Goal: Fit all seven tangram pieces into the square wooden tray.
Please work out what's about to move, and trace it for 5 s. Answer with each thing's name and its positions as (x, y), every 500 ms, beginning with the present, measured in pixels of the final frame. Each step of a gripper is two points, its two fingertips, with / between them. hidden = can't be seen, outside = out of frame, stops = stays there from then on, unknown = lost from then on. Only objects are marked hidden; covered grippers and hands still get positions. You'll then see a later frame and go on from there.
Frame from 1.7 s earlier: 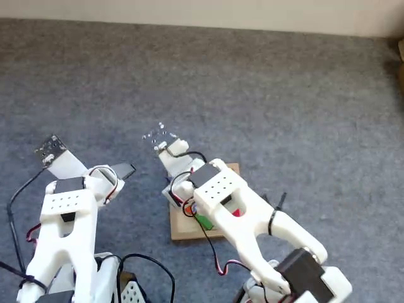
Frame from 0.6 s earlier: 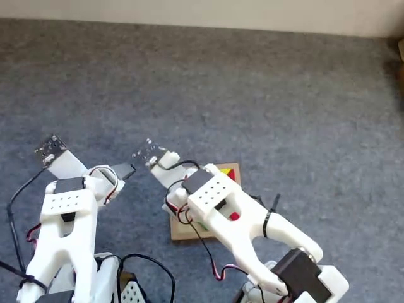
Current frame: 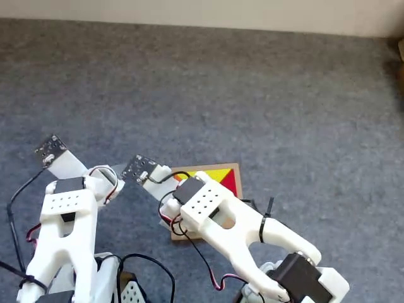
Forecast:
purple triangle tangram piece: (187, 217) (190, 218) (191, 220) (191, 224) (191, 225) (192, 227) (191, 227) (191, 223) (191, 220) stops
right gripper: (184, 222)/(193, 211) (186, 223)/(195, 213) (187, 225)/(196, 214) (188, 229)/(196, 218) (188, 230)/(196, 219) (188, 232)/(196, 221) (188, 232)/(196, 221) (189, 228)/(197, 218) (191, 226)/(199, 215) stops

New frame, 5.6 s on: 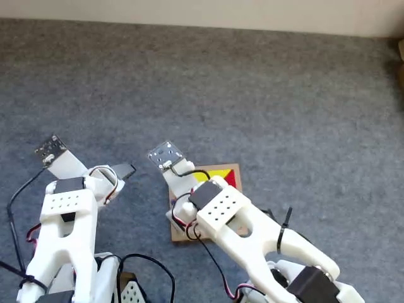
left gripper: (135, 170)/(132, 165) (135, 170)/(132, 165) (135, 170)/(132, 165) (135, 170)/(132, 165) (110, 183)/(106, 180) (107, 179)/(103, 178) (109, 174)/(105, 175) (111, 178)/(106, 180) (115, 191)/(110, 192) (117, 200)/(111, 202) (117, 203)/(112, 205)
right gripper: (184, 222)/(195, 210) (187, 223)/(198, 212) (191, 225)/(201, 213) (193, 208)/(200, 199) (196, 189)/(200, 183) (211, 177)/(216, 172) (226, 167)/(230, 164) (239, 166)/(244, 165) (252, 187)/(257, 186) (251, 210)/(257, 209) (251, 215)/(256, 214)

